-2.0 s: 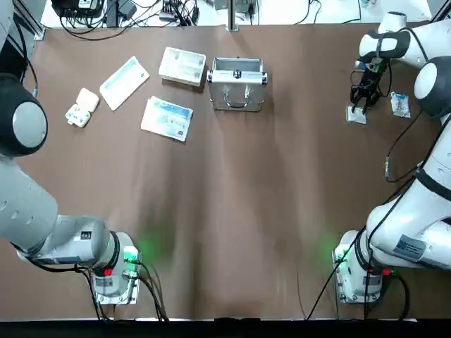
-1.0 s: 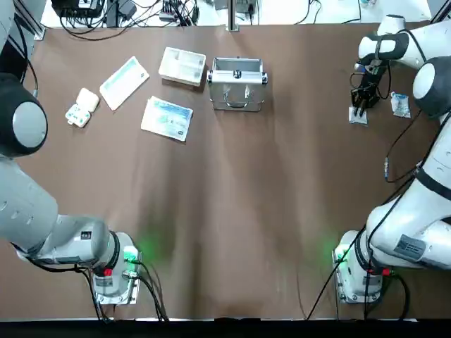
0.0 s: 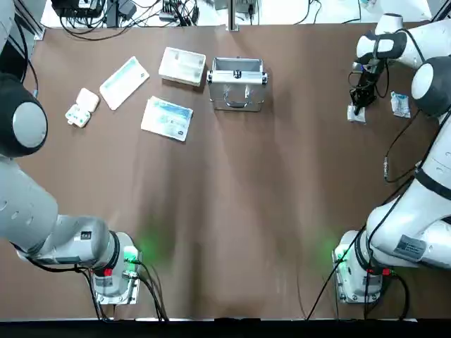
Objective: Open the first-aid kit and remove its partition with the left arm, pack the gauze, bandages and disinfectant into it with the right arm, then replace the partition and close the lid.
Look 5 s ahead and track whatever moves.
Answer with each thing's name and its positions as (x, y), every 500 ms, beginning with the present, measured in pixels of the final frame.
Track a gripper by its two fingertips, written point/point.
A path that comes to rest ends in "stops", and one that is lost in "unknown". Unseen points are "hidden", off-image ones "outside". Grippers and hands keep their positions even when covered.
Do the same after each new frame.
small white packet: (356, 113) (328, 88) (299, 63) (264, 48) (245, 58) (234, 71) hidden hidden hidden hidden hidden
right gripper: (355, 114)/(357, 115) (327, 87)/(329, 88) (298, 61)/(300, 62) (262, 47)/(265, 48) (244, 55)/(246, 57) (233, 68)/(235, 70) (234, 63)/(243, 73) (258, 51)/(268, 61) (302, 36)/(314, 46) (344, 55)/(357, 61) (382, 76)/(395, 77)

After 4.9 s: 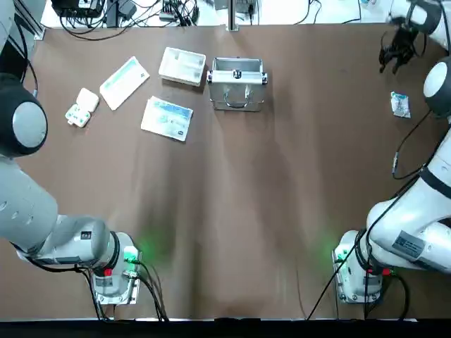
small blue and white packet: (400, 105) (400, 105) (401, 106) (401, 106) (372, 89) (333, 71) (292, 54) (264, 59) (239, 67) (235, 68) (235, 69)
right gripper: (381, 73)/(394, 74) (388, 98)/(401, 96) (390, 106)/(401, 104) (394, 106)/(398, 105) (368, 84)/(371, 84) (330, 63)/(333, 64) (291, 46)/(293, 47) (263, 53)/(266, 54) (237, 63)/(240, 65) (232, 62)/(240, 68) (232, 61)/(243, 70)

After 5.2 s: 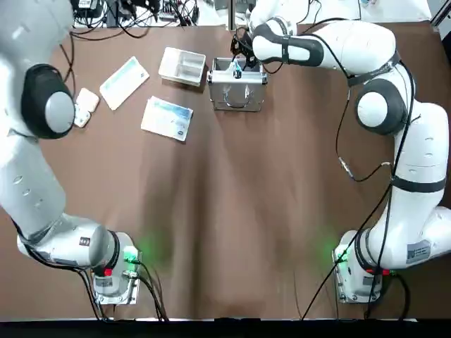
white partition tray: (183, 66) (183, 66) (183, 66) (183, 66) (183, 66) (183, 66) (183, 67) (183, 65) (181, 56) (179, 44) (191, 45)
left gripper: (135, 21)/(156, 19) (153, 40)/(171, 40) (165, 57)/(182, 57) (170, 64)/(185, 65) (172, 68)/(184, 69) (173, 69)/(181, 70) (175, 71)/(179, 71) (176, 71)/(179, 71) (174, 62)/(177, 62) (173, 50)/(176, 50) (184, 52)/(187, 52)
right gripper: (232, 61)/(243, 70) (264, 38)/(275, 49) (308, 16)/(319, 27) (350, 3)/(361, 12) (368, 0)/(382, 6) (370, 0)/(385, 2) outside outside outside outside outside

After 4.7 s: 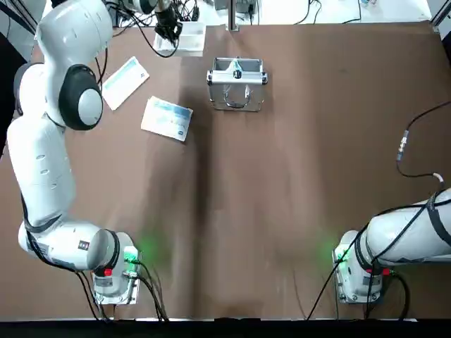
white partition tray: (180, 39) (201, 50) (223, 61) (229, 62) (233, 64) (234, 66) (235, 68) stops
left gripper: (173, 46)/(176, 46) (194, 57)/(197, 57) (215, 69)/(218, 69) (221, 71)/(224, 71) (224, 73)/(227, 73) (225, 75)/(228, 75) (225, 76)/(228, 76) stops

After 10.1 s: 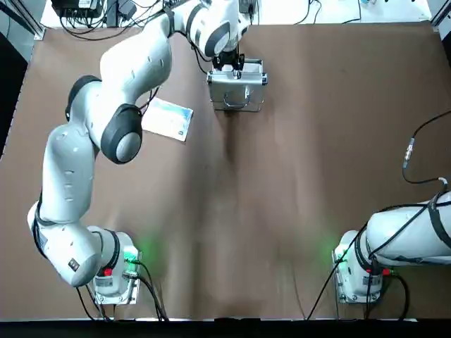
left gripper: (221, 73)/(237, 73) (211, 59)/(227, 58) (204, 61)/(215, 60) (213, 73)/(217, 72) (224, 84)/(228, 84) (231, 79)/(234, 79) (226, 55)/(230, 55) (219, 48)/(223, 47) (180, 30)/(200, 29) (147, 19)/(171, 17) outside
right gripper: (386, 1)/(413, 0) (386, 1)/(413, 0) (386, 1)/(413, 0) (386, 1)/(413, 0) (386, 1)/(413, 0) (387, 3)/(413, 1) (382, 11)/(408, 8) (382, 11)/(408, 8) (383, 10)/(409, 6) stops

